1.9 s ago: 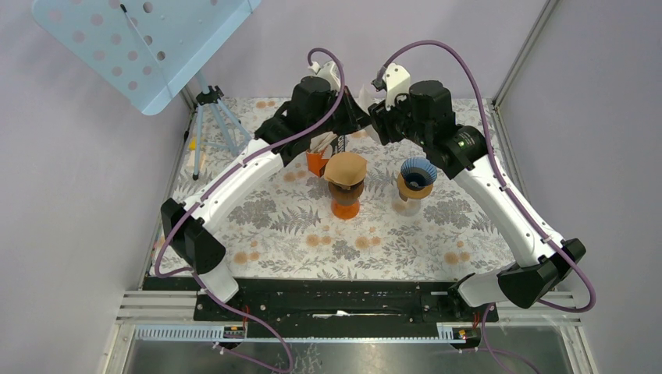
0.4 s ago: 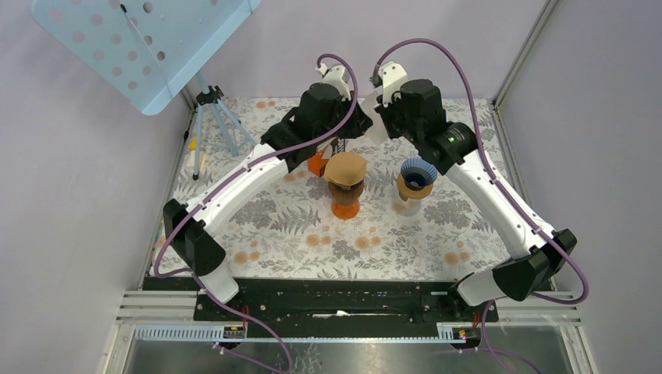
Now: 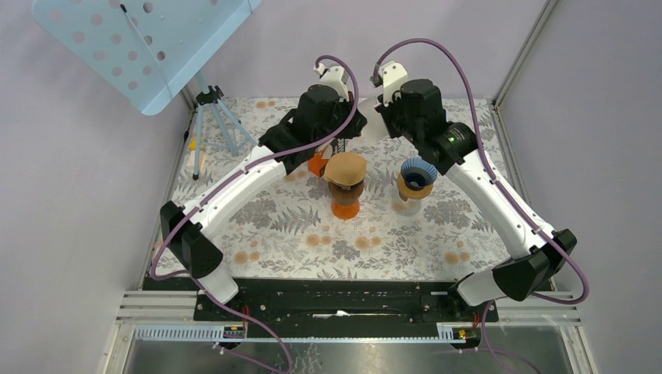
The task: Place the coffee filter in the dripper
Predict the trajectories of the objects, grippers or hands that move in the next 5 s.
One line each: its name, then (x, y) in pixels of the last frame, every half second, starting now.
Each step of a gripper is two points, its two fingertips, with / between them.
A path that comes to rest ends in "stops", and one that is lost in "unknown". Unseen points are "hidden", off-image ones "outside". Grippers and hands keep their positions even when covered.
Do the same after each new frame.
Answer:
white paper coffee filter: (371, 118) (370, 119) (370, 119) (375, 123) (388, 134) (399, 145) (405, 152) (411, 159) stops
robot's left gripper: (365, 120)/(366, 120) (362, 119)/(362, 119) (361, 121)/(361, 121) (360, 120)/(361, 120) (379, 123)/(380, 124) (397, 148)/(398, 149) (400, 160)/(402, 163) (402, 160)/(408, 168) (401, 161)/(407, 169) (400, 157)/(405, 162) (403, 159)/(407, 163)
robot's right gripper: (388, 113)/(388, 113) (388, 113)/(388, 113) (387, 114)/(389, 113) (379, 122)/(396, 112) (395, 150)/(419, 130) (415, 177)/(439, 156) (419, 184)/(443, 163) (420, 185)/(444, 166) (424, 178)/(450, 163) (429, 169)/(457, 158) (430, 164)/(459, 155)

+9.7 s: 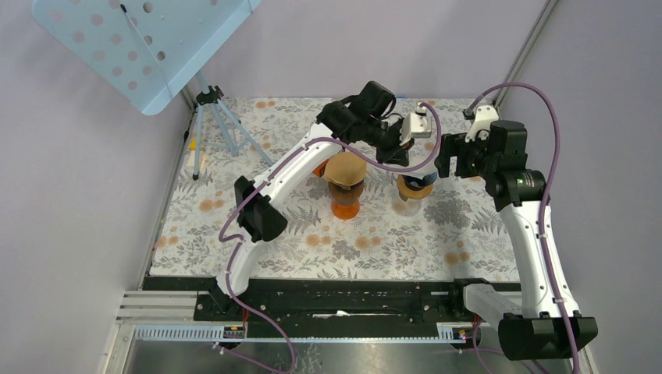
robot's left gripper: (409, 164)/(409, 164) (409, 160)/(409, 168) (407, 152)/(411, 169) (404, 154)/(413, 169) (403, 154)/(415, 167) (399, 156)/(412, 169) (397, 156)/(412, 169) stops
robot's right gripper: (437, 161)/(465, 157) (433, 167)/(460, 164) (435, 165)/(461, 162) (430, 165)/(455, 162) (428, 168)/(452, 165) stops

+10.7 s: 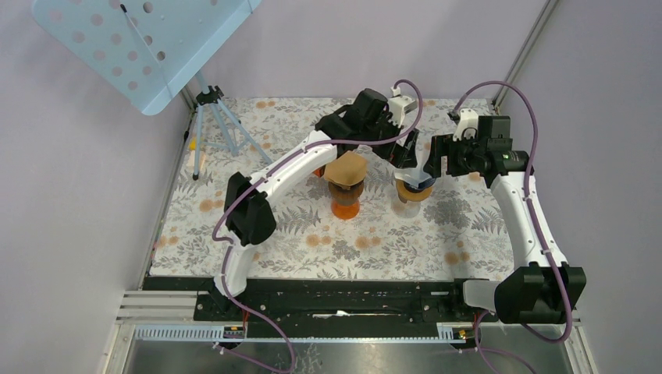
robot's left gripper: (395, 149)/(416, 163) (390, 152)/(411, 166) (390, 162)/(411, 175) (390, 165)/(411, 178) (391, 164)/(412, 178) (392, 161)/(412, 176) (393, 160)/(413, 174) (395, 162)/(415, 176) (397, 158)/(416, 172) (393, 168)/(412, 182) (393, 169)/(411, 183)

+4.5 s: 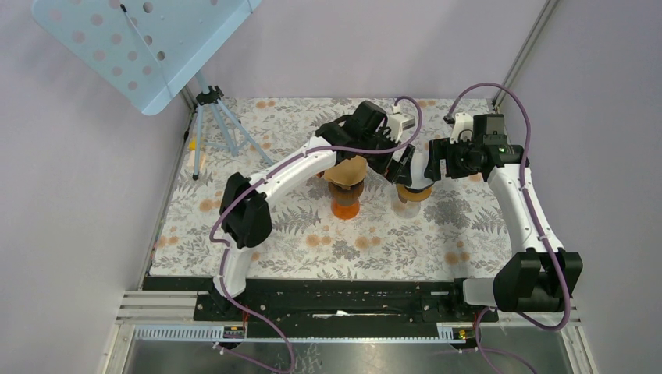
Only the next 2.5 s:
robot's left gripper: (393, 169)/(411, 183) (393, 169)/(412, 183) (396, 164)/(415, 178) (396, 158)/(415, 172) (382, 136)/(402, 150) (325, 116)/(348, 126)
robot's right gripper: (426, 174)/(449, 170) (426, 176)/(450, 172) (422, 170)/(445, 166) (423, 164)/(446, 160) (422, 155)/(446, 151) (426, 127)/(454, 121)

